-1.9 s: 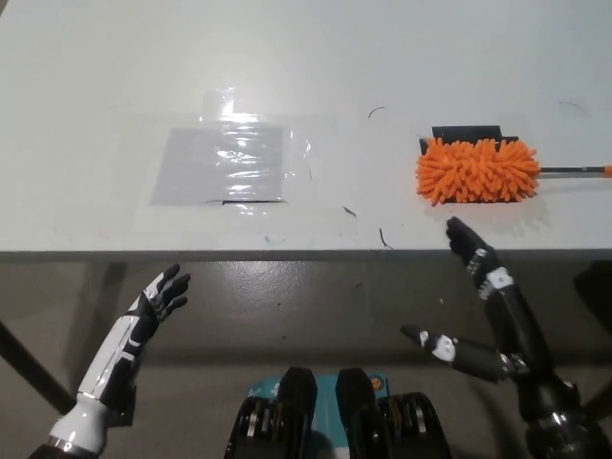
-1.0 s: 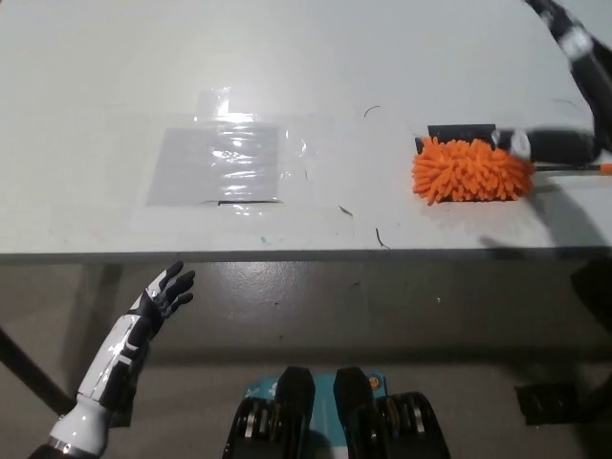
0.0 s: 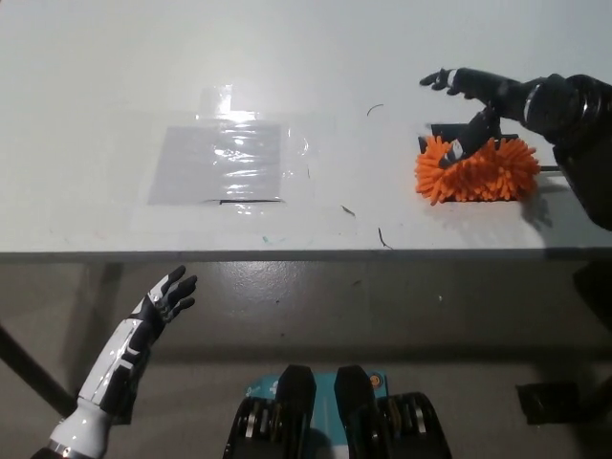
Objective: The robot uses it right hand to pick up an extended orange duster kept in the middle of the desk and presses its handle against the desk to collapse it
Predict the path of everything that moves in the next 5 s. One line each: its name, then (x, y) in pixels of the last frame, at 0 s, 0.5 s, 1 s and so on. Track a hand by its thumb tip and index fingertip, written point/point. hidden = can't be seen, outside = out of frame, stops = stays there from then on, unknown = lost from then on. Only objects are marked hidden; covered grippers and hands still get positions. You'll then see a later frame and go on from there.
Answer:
orange duster: (493, 172) (493, 172) (493, 172) (491, 177) (492, 182) (493, 178) (503, 123) (527, 6) (538, 2) (483, 11) (499, 46)
right hand: (442, 165)/(421, 82) (447, 185)/(424, 107) (465, 211)/(440, 137) (456, 200)/(439, 129) (454, 172)/(444, 104) (459, 134)/(452, 73) (472, 101)/(465, 47) outside outside outside outside

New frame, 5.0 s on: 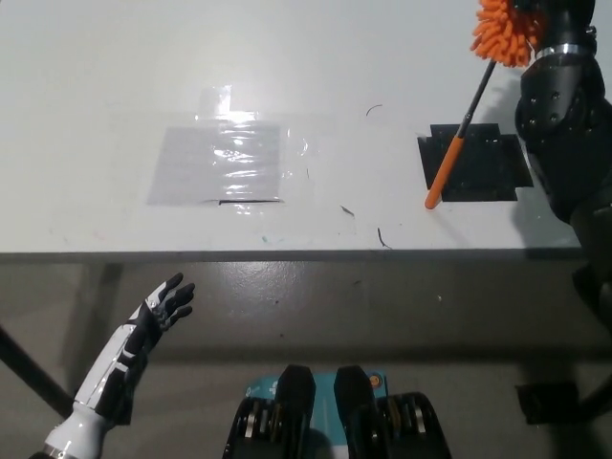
orange duster: (499, 46) (458, 62) (396, 107) (427, 89) (467, 79) (454, 74) (382, 95) stops
left hand: (145, 302)/(181, 275) (144, 299)/(180, 273) (142, 294)/(178, 267) (142, 294)/(178, 267) (142, 293)/(177, 267) (140, 292)/(175, 266) (139, 292)/(175, 266) (139, 296)/(174, 269) (145, 299)/(180, 273) (154, 273)/(188, 247) (158, 238)/(193, 212)
right hand: outside (451, 8)/(457, 0) (367, 81)/(371, 15) (406, 61)/(422, 2) (461, 37)/(494, 0) (471, 4)/(499, 0) outside outside (475, 111)/(514, 0) (447, 264)/(501, 155) (430, 309)/(500, 193)

